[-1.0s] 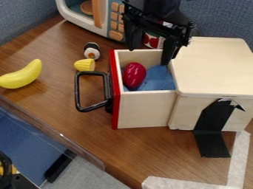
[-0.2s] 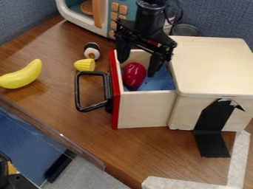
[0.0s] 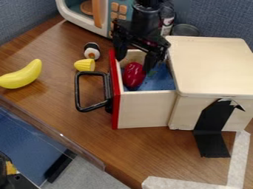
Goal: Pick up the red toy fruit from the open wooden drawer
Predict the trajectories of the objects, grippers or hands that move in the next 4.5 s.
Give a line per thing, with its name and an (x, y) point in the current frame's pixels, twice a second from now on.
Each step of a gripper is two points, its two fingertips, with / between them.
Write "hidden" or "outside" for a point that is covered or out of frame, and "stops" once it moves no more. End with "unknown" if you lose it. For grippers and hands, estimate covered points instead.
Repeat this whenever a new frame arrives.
red toy fruit: (134, 75) (134, 75) (134, 75) (134, 74) (133, 72) (131, 75) (128, 79) (119, 48) (87, 33) (58, 28)
wooden drawer with red front and black handle: (138, 89) (138, 89) (138, 89) (137, 88) (135, 85) (131, 86) (127, 88) stops
black robot gripper: (119, 60)/(146, 73) (118, 57)/(145, 69) (118, 57)/(144, 71) (121, 55)/(146, 68) (122, 60)/(148, 72) (120, 72)/(145, 82) (117, 80)/(140, 89) (107, 53)/(133, 58) (76, 39)/(101, 43) (46, 34)/(71, 39)

